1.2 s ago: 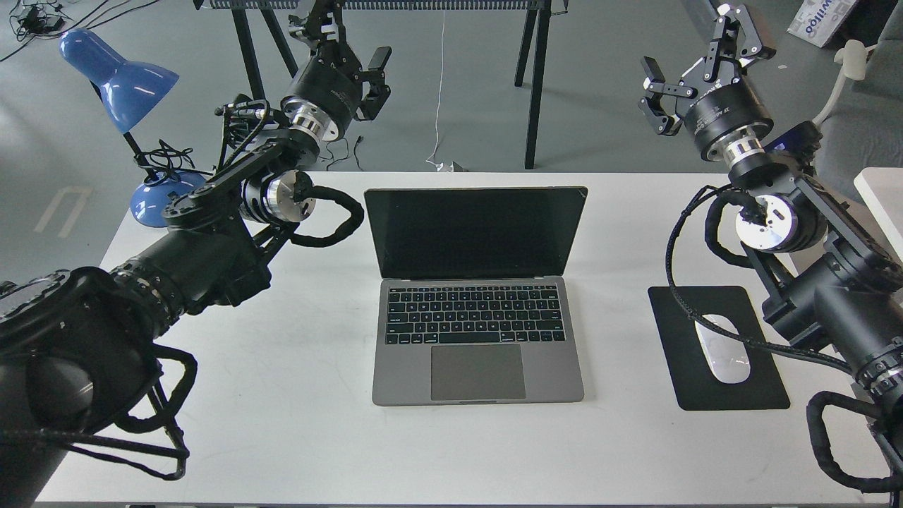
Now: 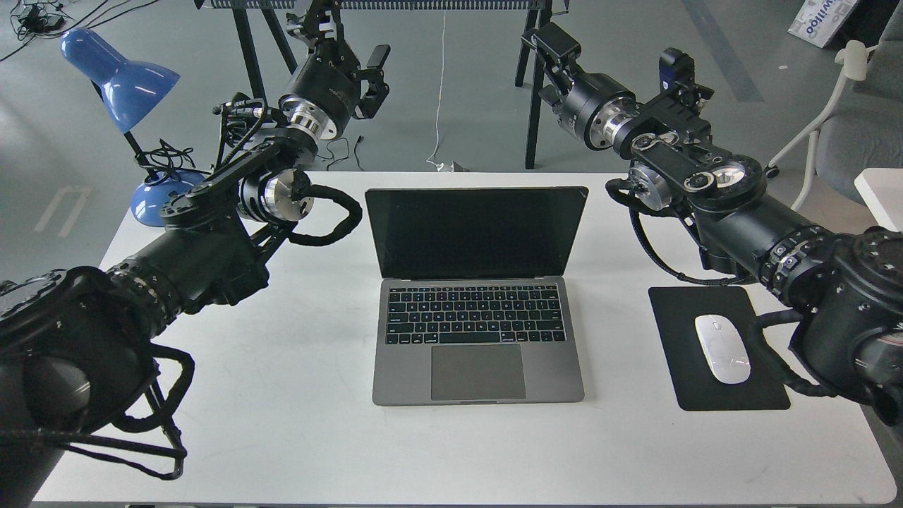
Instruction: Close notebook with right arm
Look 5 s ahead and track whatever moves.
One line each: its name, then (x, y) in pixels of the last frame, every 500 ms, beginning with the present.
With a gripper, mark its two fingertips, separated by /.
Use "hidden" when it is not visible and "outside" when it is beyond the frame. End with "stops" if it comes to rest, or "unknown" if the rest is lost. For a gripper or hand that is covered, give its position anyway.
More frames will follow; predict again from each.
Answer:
grey laptop: (477, 295) (477, 295) (477, 295) (476, 298) (476, 315) (477, 336) stops
robot's right gripper: (527, 35)/(542, 86) (524, 69)/(549, 111) (507, 77)/(529, 122) (470, 97)/(490, 144) (405, 145)/(426, 191) (445, 228)/(468, 269) (465, 279)/(488, 318) (486, 307)/(515, 339) (473, 291)/(499, 326) (492, 313)/(522, 344) (535, 96)/(531, 151)

